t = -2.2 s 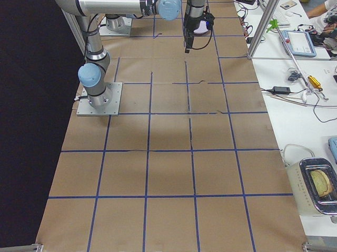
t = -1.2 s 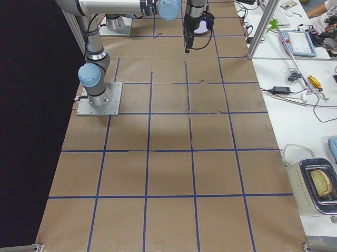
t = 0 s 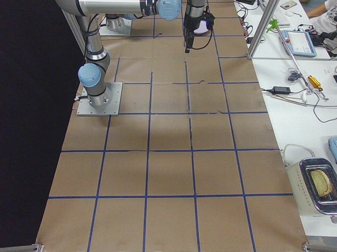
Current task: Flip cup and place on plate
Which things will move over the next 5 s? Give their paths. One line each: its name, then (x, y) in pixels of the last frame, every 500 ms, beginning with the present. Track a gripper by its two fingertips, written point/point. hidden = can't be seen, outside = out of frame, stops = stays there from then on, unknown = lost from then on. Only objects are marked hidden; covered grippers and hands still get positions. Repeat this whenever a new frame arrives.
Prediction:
robot's left gripper: outside outside outside (187, 1)/(187, 1) (190, 8)/(190, 9) (190, 14)/(189, 15) (189, 17)/(188, 18) (189, 12)/(187, 17) outside/(182, 6) outside outside

